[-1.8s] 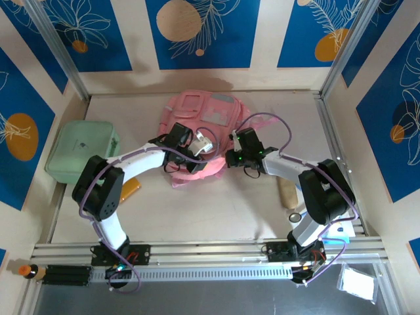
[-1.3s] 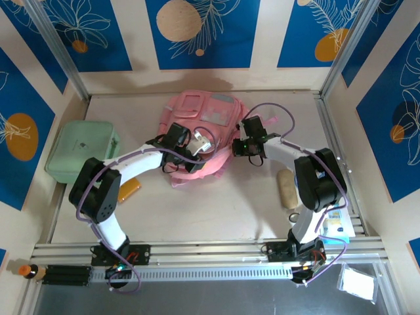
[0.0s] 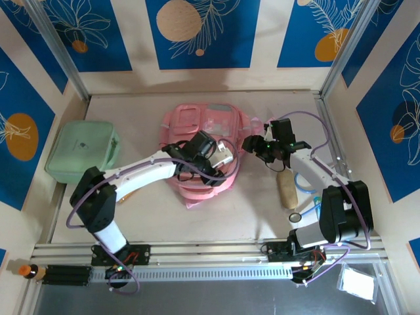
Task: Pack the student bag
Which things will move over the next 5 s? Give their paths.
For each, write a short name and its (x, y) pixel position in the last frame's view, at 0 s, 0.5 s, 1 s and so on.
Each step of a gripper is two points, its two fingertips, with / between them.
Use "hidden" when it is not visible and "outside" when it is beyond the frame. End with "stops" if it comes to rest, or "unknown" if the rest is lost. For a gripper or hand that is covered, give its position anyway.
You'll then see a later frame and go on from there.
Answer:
robot's left gripper: (215, 168)/(222, 179) (207, 158)/(213, 172) (210, 162)/(211, 164) (202, 156)/(203, 157) (199, 155)/(199, 155) (197, 154)/(198, 155) (198, 154)/(198, 155) (198, 154)/(198, 155) (199, 155)/(199, 155) (200, 155)/(201, 155) (203, 149)/(204, 149)
robot's right gripper: (245, 146)/(255, 152) (245, 145)/(257, 152) (244, 145)/(255, 152) (233, 144)/(243, 151) (227, 134)/(236, 139) (224, 135)/(229, 140) (229, 137)/(231, 140) (230, 139)/(231, 141) (231, 140)/(231, 140) (232, 148)/(232, 148) (230, 153)/(230, 153)

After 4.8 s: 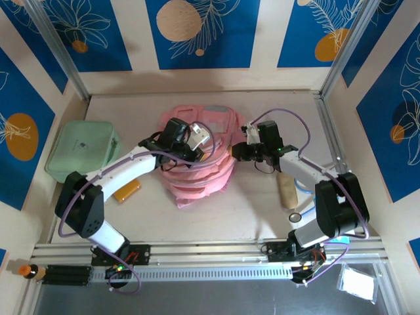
pink backpack: (199, 150) (201, 148) (202, 146) (203, 144) (203, 143) (200, 143) (198, 144) stops
robot's left gripper: (201, 153)/(201, 153) (205, 146)/(205, 146) (208, 145)/(209, 146) (213, 141)/(214, 142) (211, 140)/(212, 141) (211, 142)/(211, 143) (193, 144)/(204, 149) (194, 161)/(206, 163) (203, 165)/(211, 165) (203, 163)/(209, 162) (203, 163)/(205, 163)
robot's right gripper: (232, 152)/(232, 152) (226, 157)/(226, 157) (219, 162)/(219, 162) (217, 161)/(219, 161) (235, 141)/(242, 148) (217, 132)/(224, 143) (211, 141)/(214, 145) (209, 141)/(211, 144) stops

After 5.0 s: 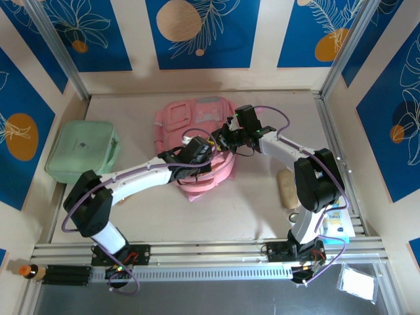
pink backpack: (196, 144) (195, 144) (195, 144) (195, 144) (195, 144) (196, 144) (198, 144) (204, 143) stops
robot's left gripper: (203, 163)/(205, 163) (188, 168)/(191, 168) (188, 172)/(193, 171) (186, 168)/(187, 168) (179, 170)/(182, 170) (180, 169)/(184, 168) (180, 170)/(181, 170) (186, 165)/(186, 165) (204, 164)/(204, 164) (184, 168)/(190, 167) (183, 167)/(191, 166)
robot's right gripper: (208, 142)/(210, 144) (208, 142)/(210, 144) (208, 142)/(210, 144) (209, 141)/(211, 143) (210, 141)/(212, 143) (211, 141)/(212, 143) (213, 141)/(214, 143) (218, 137)/(222, 142) (215, 149)/(220, 155) (216, 147)/(217, 147) (215, 139)/(215, 140)

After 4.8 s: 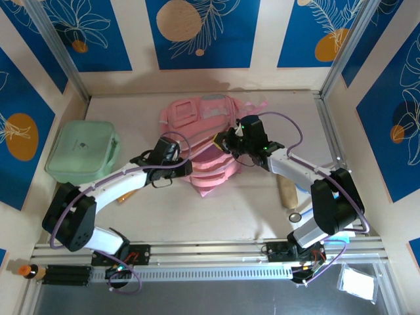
robot's left gripper: (182, 169)/(189, 168) (184, 165)/(191, 164) (186, 164)/(193, 162) (191, 166)/(195, 166) (192, 166)/(195, 165) (193, 165)/(193, 165) (187, 164)/(187, 164) (187, 165)/(189, 164) (188, 164)/(188, 164) (178, 162)/(178, 161) (174, 152)/(174, 152)
robot's right gripper: (215, 140)/(215, 140) (215, 139)/(215, 139) (215, 139)/(215, 139) (215, 139)/(215, 139) (215, 138)/(215, 139) (215, 138)/(215, 139) (215, 138)/(215, 138) (215, 138)/(215, 138) (215, 138)/(216, 138) (222, 140)/(223, 140) (230, 138)/(230, 139)

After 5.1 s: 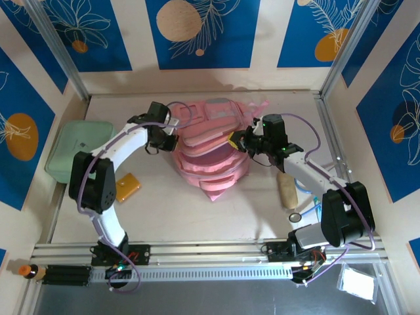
tan pencil case: (287, 189) (287, 189) (287, 189) (285, 187) (282, 184) (279, 180) (277, 174) (275, 167) (270, 161) (254, 152) (235, 143)
robot's left gripper: (172, 147)/(172, 147) (167, 133)/(171, 133) (142, 139)/(163, 136) (138, 147)/(160, 143) (141, 145)/(163, 142) (148, 142)/(169, 140) (187, 140)/(203, 147) (210, 147)/(217, 158) (213, 148)/(213, 148) (212, 129)/(213, 129) (218, 125)/(219, 126)
robot's right gripper: (230, 138)/(230, 138) (231, 139)/(232, 140) (248, 152)/(262, 159) (276, 179)/(298, 189) (273, 187)/(291, 193) (271, 186)/(284, 191) (270, 173)/(280, 179) (268, 172)/(277, 177) (267, 168)/(276, 174) (248, 157)/(255, 162) (227, 148)/(234, 154)

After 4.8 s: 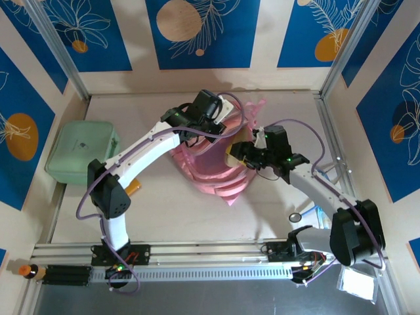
tan pencil case: (238, 146) (230, 138) (222, 131) hidden hidden hidden hidden hidden hidden hidden hidden
robot's left gripper: (217, 126)/(218, 126) (219, 125)/(219, 126) (217, 121)/(218, 121) (220, 120)/(220, 121) (219, 119)/(220, 120) (226, 125)/(230, 127) (192, 140)/(205, 139) (176, 150)/(185, 141) (177, 149)/(184, 139) (175, 149)/(181, 139) (179, 142)/(180, 140)
robot's right gripper: (230, 152)/(237, 156) (220, 143)/(227, 150) (211, 129)/(220, 140) (217, 138)/(221, 143) (214, 135)/(216, 138) (247, 143)/(254, 153) (263, 153)/(273, 166) (255, 147)/(266, 160) (241, 145)/(255, 155) (232, 142)/(246, 150) (226, 138)/(239, 146)

